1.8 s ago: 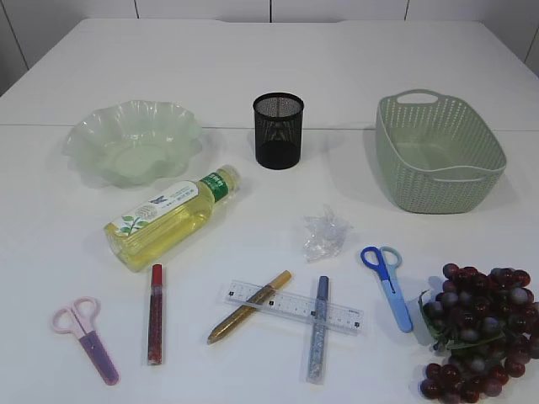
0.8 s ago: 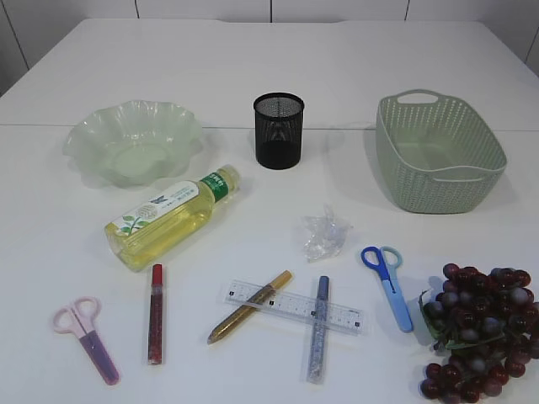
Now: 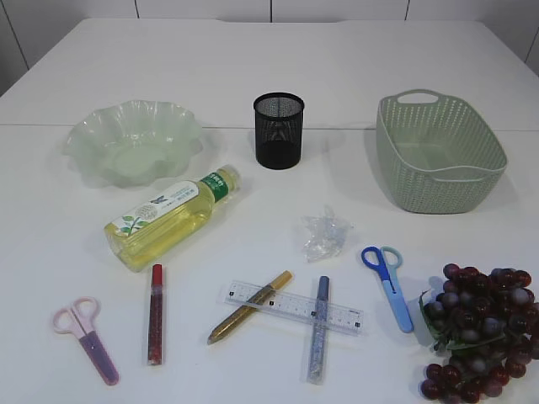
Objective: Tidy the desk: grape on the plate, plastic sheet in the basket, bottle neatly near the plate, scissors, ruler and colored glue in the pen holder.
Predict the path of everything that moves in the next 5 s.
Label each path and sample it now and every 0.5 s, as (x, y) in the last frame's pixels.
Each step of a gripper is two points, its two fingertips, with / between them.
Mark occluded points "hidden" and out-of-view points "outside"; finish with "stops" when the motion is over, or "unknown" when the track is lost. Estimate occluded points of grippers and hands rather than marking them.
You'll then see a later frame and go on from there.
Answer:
bunch of dark red grapes: (480, 332) (480, 332) (480, 332) (480, 332) (480, 332) (480, 331) (479, 329) (478, 321) (478, 314) (481, 270) (459, 203)
robot's right gripper: outside outside outside (509, 284)/outside (493, 303)/outside (502, 292)/outside (486, 314)/(534, 302) (485, 319)/(518, 312) (493, 312)/(508, 309) (513, 236)/(530, 234) (477, 183)/(492, 185)

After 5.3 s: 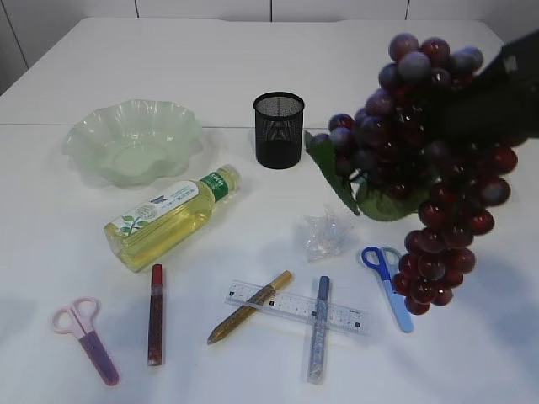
bunch of dark red grapes: (424, 160) (369, 118) (361, 120) (357, 116) (355, 115) (349, 109) (339, 96) (337, 87) (336, 79) (343, 81) (350, 82)
robot's left gripper: outside outside outside (9, 102)/(46, 103) (98, 78)/(131, 79) (230, 123)/(258, 134) (300, 178)/(339, 208) (314, 149)/(364, 180) (362, 130)/(420, 157) (396, 107)/(455, 126) (411, 115)/(433, 122)
robot's right gripper: (428, 136)/(442, 137) (378, 56)/(392, 59) (371, 73)/(385, 76) (371, 74)/(384, 77) (368, 72)/(382, 75) (360, 62)/(374, 65) (352, 43)/(365, 48) (350, 32)/(364, 38) (347, 22)/(361, 29) (344, 16)/(357, 24) (349, 22)/(363, 28)

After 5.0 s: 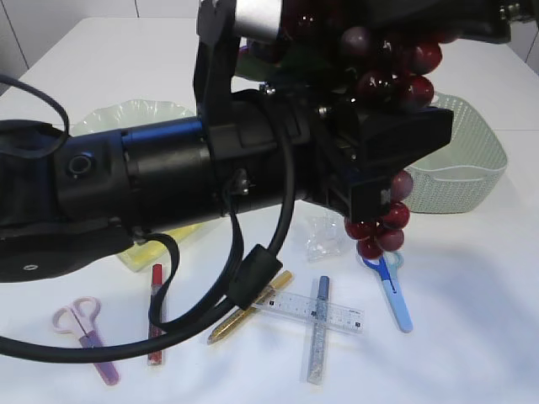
bunch of dark red grapes: (350, 82) (339, 70) (319, 51) (306, 43) (295, 38) (241, 33) (188, 29) (135, 23) (116, 34) (150, 82) (153, 102)
robot's left gripper: (411, 115)/(432, 122) (408, 106)/(427, 115) (370, 72)/(387, 79) (362, 70)/(379, 77) (358, 64)/(374, 70) (302, 42)/(316, 46) (223, 19)/(235, 21) outside (123, 9)/(134, 8) (142, 58)/(152, 57) (142, 69)/(152, 70)
robot's right gripper: (350, 22)/(363, 28) (348, 31)/(377, 39) (341, 17)/(382, 30) outside outside outside (357, 9)/(405, 9) (472, 101)/(530, 85) (495, 121)/outside stops

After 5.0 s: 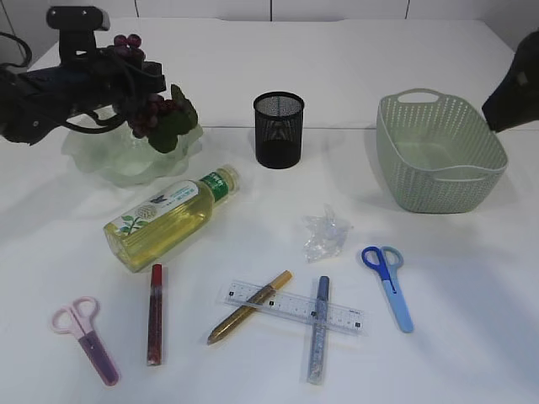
bunch of dark red grapes: (153, 102) (138, 133) (145, 140) stops
robot's left gripper: (142, 69)/(152, 70) (127, 85)/(158, 85) (121, 79)/(156, 79) (55, 87)/(95, 88) (2, 145)/(49, 148) outside outside outside outside outside outside
robot's right gripper: (494, 122)/outside (490, 126)/outside (490, 126)/outside (490, 126)/outside (490, 125)/outside (482, 146)/outside (482, 161)/outside (415, 177)/(469, 172) (332, 204)/(374, 191) (312, 219)/(350, 206) (315, 242)/(350, 227)

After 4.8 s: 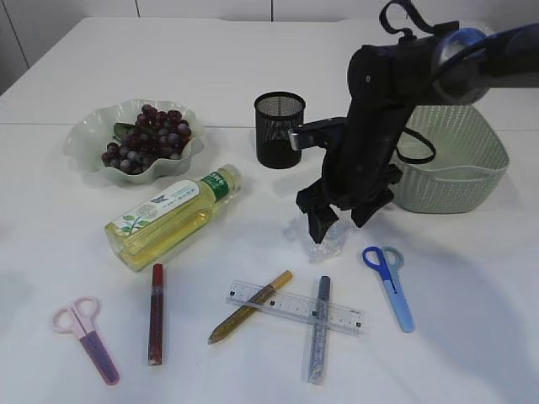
crumpled clear plastic sheet: (326, 235) (328, 227) (330, 220) (340, 206) (388, 170) (435, 133) (439, 156) (432, 161) stops
robot's left gripper: outside outside outside outside outside outside outside outside outside (66, 176)/(97, 181) (132, 173)/(163, 189)
robot's right gripper: (316, 237)/(352, 222) (316, 238)/(339, 230) (324, 237)/(328, 235) (327, 188)/(330, 187) (374, 109)/(377, 109) (460, 90)/(464, 90) (433, 106)/(471, 106) (444, 77)/(488, 79) (446, 154)/(496, 149) (484, 246)/(537, 234) (483, 244)/(537, 232)

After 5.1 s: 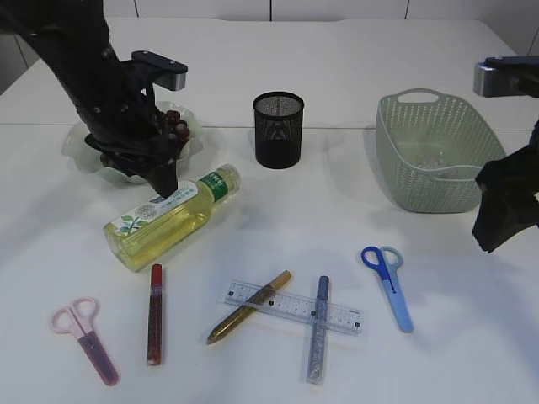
bottle of yellow liquid: (169, 219) (169, 219) (169, 219) (169, 219) (169, 219) (169, 218) (169, 218) (179, 213) (183, 192) (167, 140) (152, 89)
robot's left gripper: (137, 172)/(168, 188) (144, 189)/(172, 206) (144, 184)/(172, 202) (147, 207)/(174, 225) (144, 213)/(171, 231) (142, 219)/(165, 235) (144, 219)/(163, 232) (151, 216)/(170, 228) (167, 191)/(188, 201) (162, 151)/(184, 161) (144, 99)/(170, 109)

